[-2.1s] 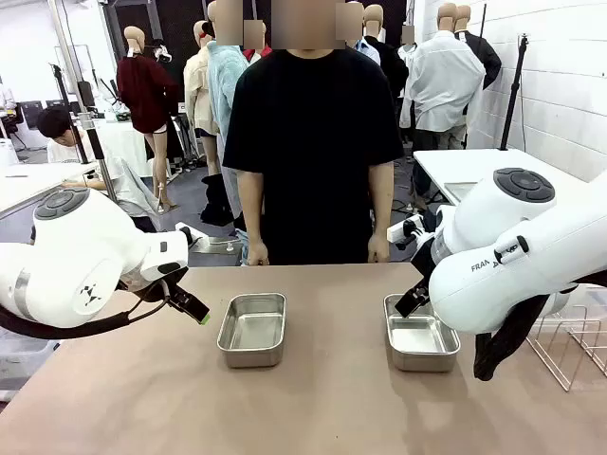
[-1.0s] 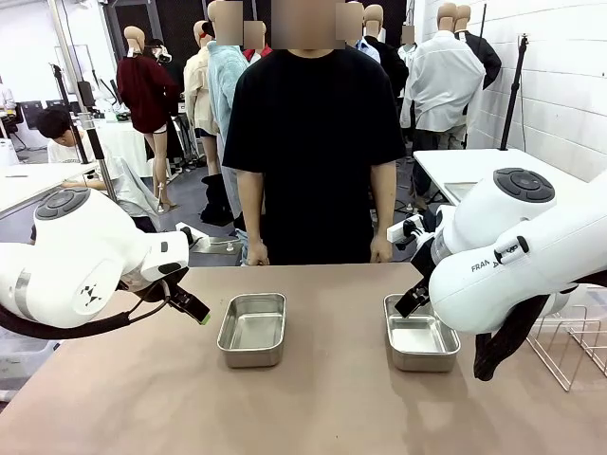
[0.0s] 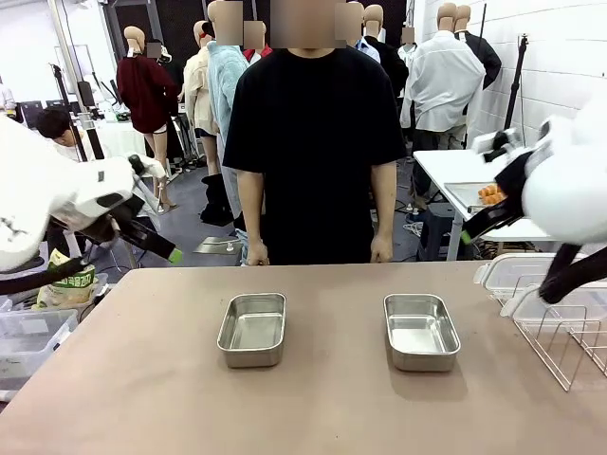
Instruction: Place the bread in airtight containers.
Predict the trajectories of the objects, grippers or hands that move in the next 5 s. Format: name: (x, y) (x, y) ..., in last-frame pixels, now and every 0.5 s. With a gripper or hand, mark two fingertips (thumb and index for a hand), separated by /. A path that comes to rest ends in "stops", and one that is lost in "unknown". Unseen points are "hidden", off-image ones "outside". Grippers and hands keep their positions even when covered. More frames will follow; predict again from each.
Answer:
perforated metal tray: (495, 198) (495, 198) (495, 198) (495, 198) (495, 198) (495, 198) (495, 195) (494, 190) (478, 189) (394, 201) (311, 213)
golden croissant: (500, 198) (500, 198) (500, 198) (500, 198) (500, 198) (500, 198) (496, 194) (492, 190) (470, 188) (378, 199) (285, 209)
golden croissant: (496, 191) (496, 191) (496, 191) (496, 191) (496, 191) (496, 191) (495, 187) (493, 182) (476, 181) (399, 194) (322, 208)
metal serving tongs: (500, 209) (500, 209) (500, 209) (500, 209) (500, 209) (500, 209) (498, 205) (496, 200) (472, 197) (361, 201) (249, 206)
hand on the left: (266, 264)/(259, 270) (266, 264)/(259, 270) (266, 264)/(259, 270) (266, 264)/(259, 270) (266, 264)/(259, 270) (358, 239)/(354, 249) (420, 217)/(419, 230) (452, 204)/(452, 218) (456, 195)/(456, 208) (353, 195)/(348, 207) (249, 196)/(240, 206)
hand on the right: (373, 261)/(380, 265) (373, 261)/(380, 265) (373, 261)/(380, 265) (372, 261)/(380, 265) (372, 261)/(379, 265) (417, 214)/(415, 222) (448, 184)/(441, 194) (462, 174)/(456, 182) (464, 169)/(460, 175) (420, 185)/(423, 190) (377, 200)/(385, 204)
robot's left gripper: (175, 259)/(146, 243) (159, 265)/(136, 251) stops
robot's right gripper: (506, 222)/(467, 236) (542, 214)/(507, 221) stops

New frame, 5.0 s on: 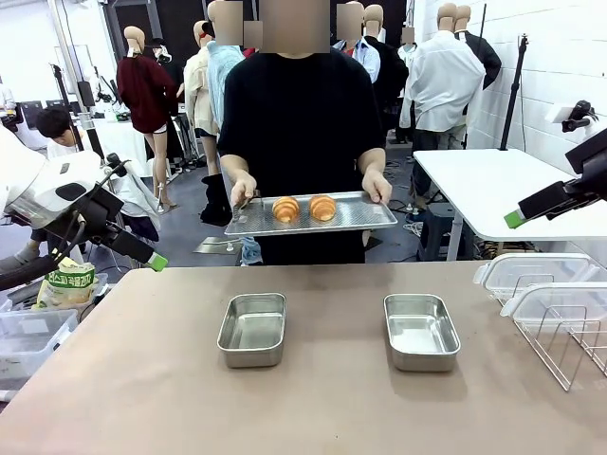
hand on the left: (249, 196)/(240, 206) (249, 198)/(239, 209) (253, 193)/(241, 204) (261, 193)/(251, 204) stops
robot's left gripper: (162, 269)/(138, 255) (162, 269)/(138, 255) (162, 269)/(138, 255) (163, 269)/(140, 255) (207, 270)/(179, 261) (220, 298)/(185, 296) (235, 317)/(197, 317) (238, 320)/(199, 320) (244, 314)/(205, 315) (244, 320)/(206, 320) (243, 323)/(206, 323)
robot's right gripper: (543, 216)/(508, 222) (543, 216)/(508, 222) (544, 216)/(508, 222) (544, 214)/(508, 221) (500, 214)/(463, 219) (457, 263)/(417, 265) (468, 291)/(425, 294) (475, 316)/(431, 316) (471, 318)/(429, 316) (471, 324)/(430, 321) (471, 328)/(429, 326)

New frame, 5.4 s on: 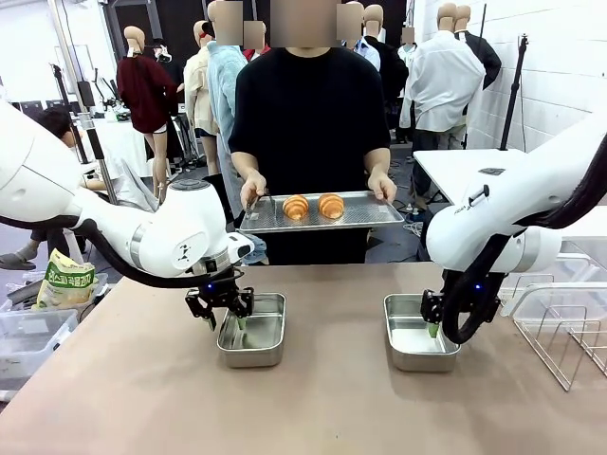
stainless steel container: (252, 330) (250, 330) (246, 331) (242, 322) (235, 291) (228, 267) stops
stainless steel container: (421, 333) (421, 333) (425, 335) (431, 318) (446, 275) (456, 242) (458, 237) stops
perforated metal tray: (322, 211) (322, 211) (322, 211) (322, 211) (322, 211) (322, 210) (322, 210) (322, 210) (322, 214) (322, 223) (320, 226)
golden croissant: (295, 208) (295, 208) (295, 208) (295, 208) (296, 207) (297, 206) (296, 206) (296, 206) (295, 211) (296, 219) (298, 220)
metal serving tongs: (261, 205) (261, 205) (261, 205) (261, 205) (262, 205) (263, 204) (262, 204) (262, 204) (262, 206) (269, 207) (287, 199)
hand on the left: (261, 194)/(250, 204) (261, 194)/(250, 204) (261, 194)/(250, 204) (261, 194)/(251, 204) (262, 193)/(251, 204) (263, 192)/(251, 203) (262, 192)/(250, 202) (261, 191)/(249, 202) (263, 197)/(249, 205) (272, 199)/(254, 203) (286, 183)/(268, 191)
hand on the right: (380, 197)/(390, 203) (380, 197)/(390, 203) (380, 197)/(390, 203) (381, 198)/(391, 203) (381, 197)/(392, 202) (382, 197)/(393, 201) (382, 198)/(392, 202) (382, 200)/(392, 203) (380, 201)/(390, 204) (377, 204)/(386, 206) (372, 207)/(380, 208)
robot's left gripper: (241, 329)/(214, 329) (231, 330)/(222, 330) (227, 329)/(226, 329) (224, 326)/(223, 326) (215, 292)/(214, 292) (209, 265)/(208, 265) stops
robot's right gripper: (467, 335)/(432, 334) (455, 341)/(442, 341) (449, 340)/(448, 340) (453, 329)/(451, 329) (468, 287)/(467, 287) (480, 248)/(479, 248) (481, 243)/(480, 243) stops

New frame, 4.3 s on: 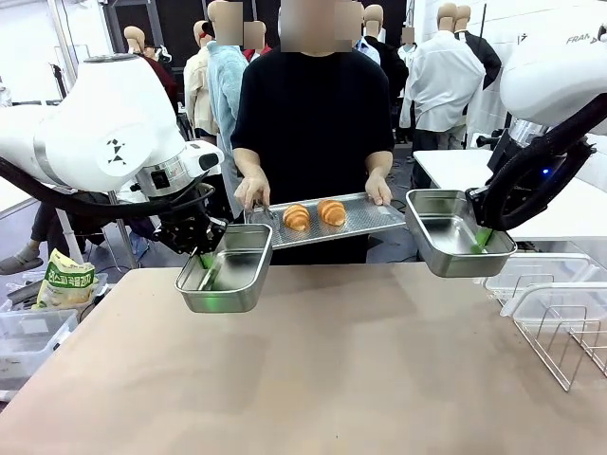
perforated metal tray: (322, 222) (320, 225) (323, 227) (331, 226) (338, 222) (337, 222) (330, 220) (328, 216) (325, 211) (320, 207) (318, 204)
golden croissant: (296, 218) (297, 219) (300, 197) (278, 209) (246, 251) (241, 262) (239, 269) stops
golden croissant: (331, 212) (332, 214) (335, 215) (342, 213) (349, 212) (348, 211) (343, 210) (341, 206) (337, 202) (330, 199) (327, 196)
metal serving tongs: (262, 210) (280, 202) (289, 183) (273, 180) (252, 201) (249, 210) (263, 179) (283, 185) (293, 196) (288, 195) (287, 192)
hand on the left: (267, 206)/(249, 209) (281, 189)/(263, 196) (289, 170)/(274, 182) (279, 163)/(261, 176) (265, 175)/(243, 187) (266, 181)/(241, 192) (280, 149)/(251, 159) (289, 167)/(267, 178) (283, 185)/(261, 196) (265, 182)/(234, 194) (257, 183)/(232, 195)
hand on the right: (378, 203)/(388, 205) (374, 206)/(383, 207) (376, 207)/(384, 208) (385, 208)/(393, 207) (392, 206)/(399, 205) (391, 206)/(399, 205) (389, 205)/(397, 204) (387, 202)/(396, 201) (383, 197)/(392, 198) (377, 193)/(386, 194) (375, 190)/(384, 192)

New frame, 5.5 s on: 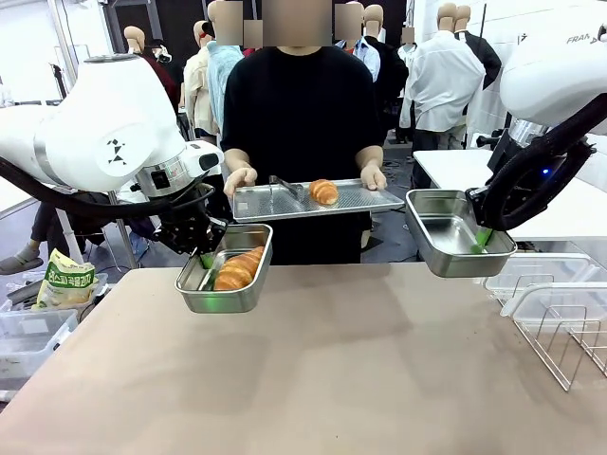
stainless steel container: (226, 269) (227, 272) (243, 290) (264, 312) (260, 318) (262, 325) stops
golden croissant: (239, 270) (239, 273) (255, 292) (274, 316) (271, 321) (272, 329) stops
hand on the left: (250, 184)/(230, 196) (245, 187)/(234, 195) (244, 187)/(235, 195) (244, 187)/(235, 194) (244, 187)/(235, 194) (244, 187)/(235, 194) (244, 187)/(236, 194) (245, 188)/(236, 194) (245, 187)/(237, 194) (246, 187)/(237, 194) (257, 185)/(244, 193)
robot's left gripper: (207, 267)/(206, 267) (208, 267)/(206, 267) (225, 288)/(224, 288) (242, 307)/(240, 307) (240, 315)/(238, 315) (242, 322)/(241, 322) (243, 323)/(239, 323) (250, 317)/(228, 318) (254, 314)/(216, 314) stops

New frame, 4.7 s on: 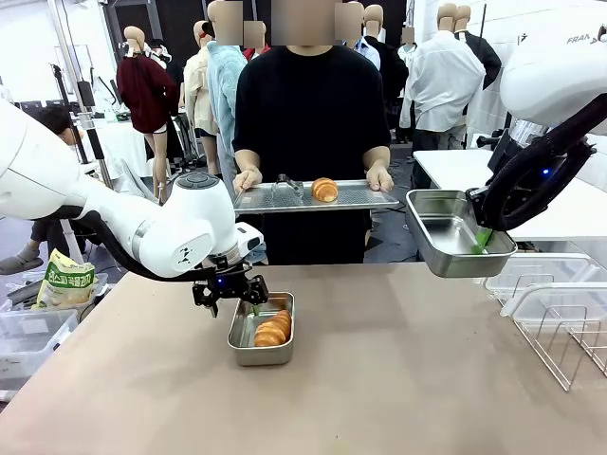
perforated metal tray: (315, 196) (316, 198) (317, 201) (319, 199) (320, 198) (318, 199) (314, 203) (314, 208) (322, 211) (329, 209) (333, 209)
golden croissant: (324, 190) (324, 191) (324, 192) (326, 192) (327, 192) (325, 192) (321, 195) (323, 197) (355, 179) (412, 172) (451, 221)
metal serving tongs: (287, 188) (286, 189) (285, 190) (288, 188) (290, 187) (288, 187) (282, 186) (300, 183) (332, 161) (381, 142) (425, 172)
hand on the left: (246, 187)/(237, 193) (265, 184)/(249, 193) (284, 182)/(260, 192) (266, 184)/(249, 193) (251, 185)/(238, 192) (256, 181)/(237, 188) (275, 179)/(257, 190) (296, 173)/(281, 185) (321, 146)/(309, 159) (365, 118)/(354, 134) (411, 133)/(397, 153)
hand on the right: (376, 189)/(387, 191) (374, 189)/(385, 191) (372, 189)/(383, 191) (376, 188)/(387, 190) (378, 188)/(389, 190) (376, 188)/(388, 190) (370, 189)/(381, 191) (366, 188)/(375, 188) (374, 188)/(382, 187) (386, 188)/(394, 187) (392, 188)/(399, 187)
robot's left gripper: (255, 315)/(217, 315) (255, 315)/(217, 315) (252, 285)/(213, 284) (237, 262)/(197, 259) stops

